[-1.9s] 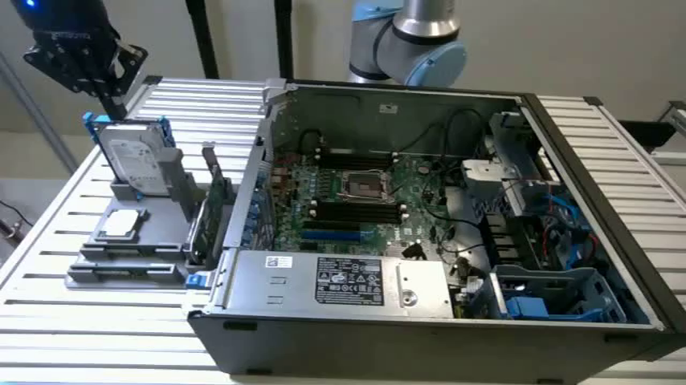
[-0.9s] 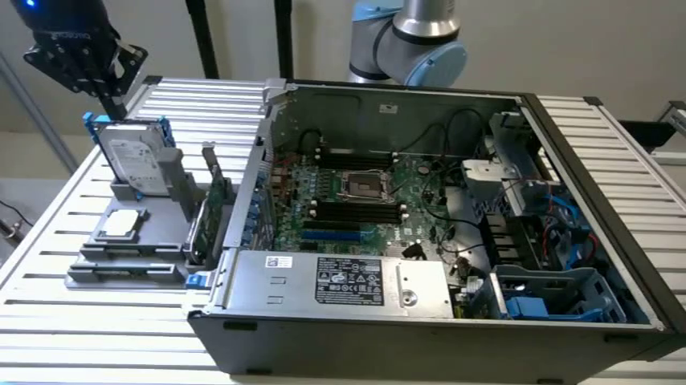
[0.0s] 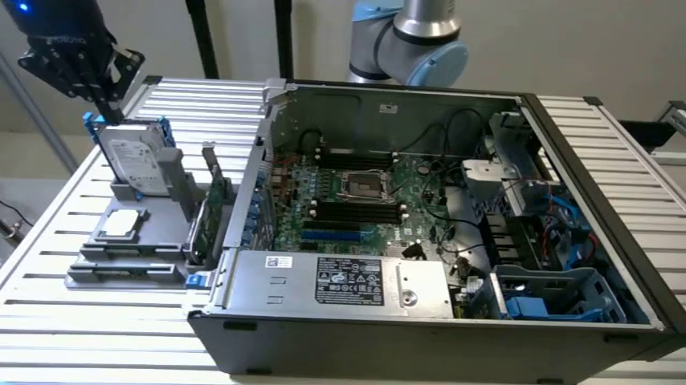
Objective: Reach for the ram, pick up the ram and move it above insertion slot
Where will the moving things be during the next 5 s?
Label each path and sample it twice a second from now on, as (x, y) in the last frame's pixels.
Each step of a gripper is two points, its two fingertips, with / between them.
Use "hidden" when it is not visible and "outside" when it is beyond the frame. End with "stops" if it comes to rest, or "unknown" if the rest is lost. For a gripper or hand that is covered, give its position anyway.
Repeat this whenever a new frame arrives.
gripper: (97, 116)/(97, 116) (94, 128)/(94, 128) (91, 141)/(90, 141) (87, 155)/(86, 155) (83, 171)/(82, 171) (81, 181)/(80, 181) stops

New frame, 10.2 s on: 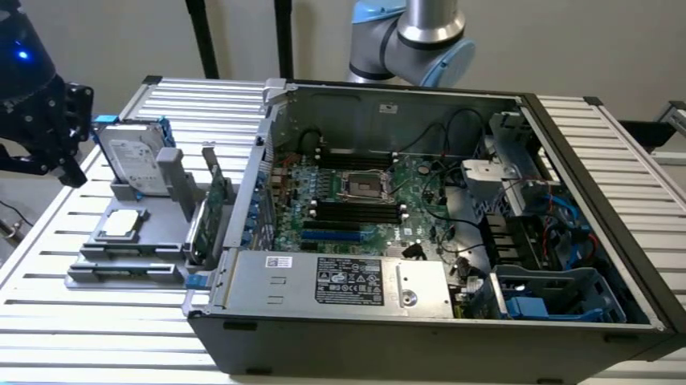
gripper: (74, 187)/(74, 188) (74, 188)/(74, 189) (74, 189)/(74, 190) (74, 189)/(74, 190) (77, 182)/(71, 197) (80, 183)/(72, 202) (83, 188)/(75, 207) (87, 193)/(79, 212) (90, 198)/(83, 217) (93, 204)/(86, 222) (96, 209)/(89, 227)

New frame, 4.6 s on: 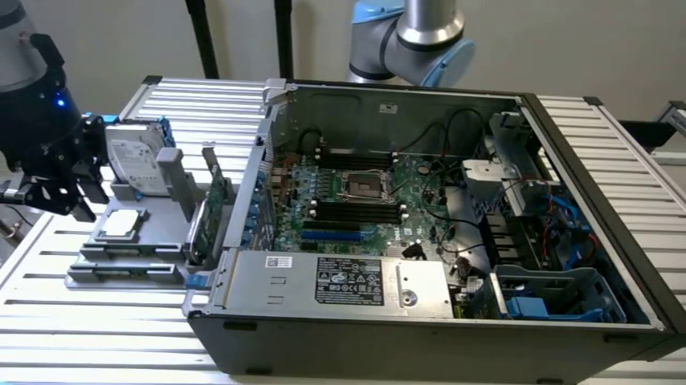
gripper: (94, 205)/(86, 223) (97, 210)/(90, 228) (99, 215)/(93, 233) (102, 220)/(96, 238) (104, 225)/(98, 244) (106, 231)/(100, 250) (108, 237)/(103, 256) (111, 242)/(105, 261) (113, 247)/(108, 266) (115, 252)/(110, 271) (117, 257)/(112, 275)

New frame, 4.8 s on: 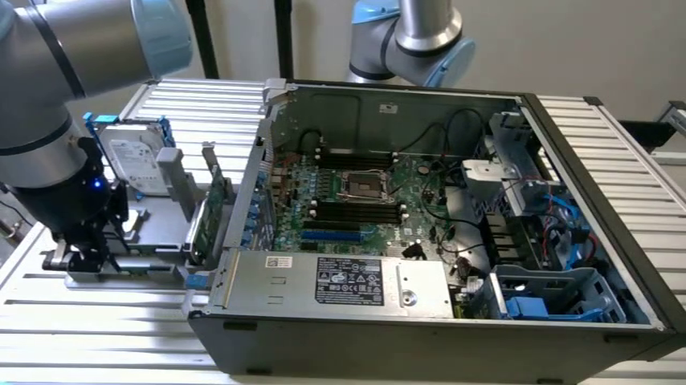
gripper: (116, 255)/(111, 274) (119, 259)/(114, 278) (121, 262)/(117, 280) (121, 263)/(118, 281) (122, 263)/(119, 281) (123, 264)/(120, 281) (125, 263)/(122, 281) (125, 263)/(122, 281) (125, 264)/(123, 280) (124, 270)/(124, 274) (124, 271)/(124, 273)

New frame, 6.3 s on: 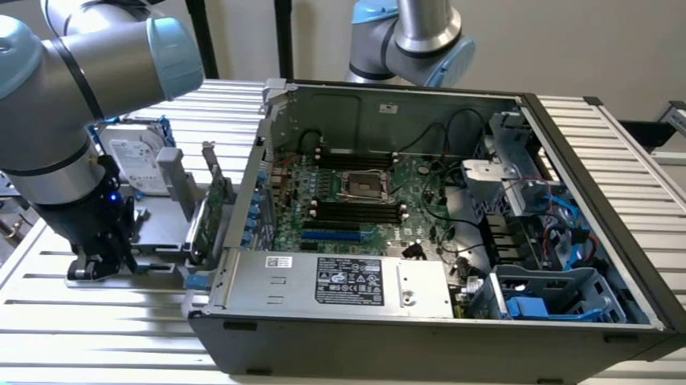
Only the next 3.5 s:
green RAM stick: (124, 271) (124, 269) (123, 268) (122, 267) (118, 262) (113, 254) (107, 245) (103, 237)
gripper: (123, 271)/(123, 273) (123, 271)/(123, 273) (125, 270)/(124, 272) (124, 268)/(123, 270) (121, 265)/(121, 267) (117, 258)/(116, 260) (111, 249)/(110, 251) (107, 239)/(106, 241)

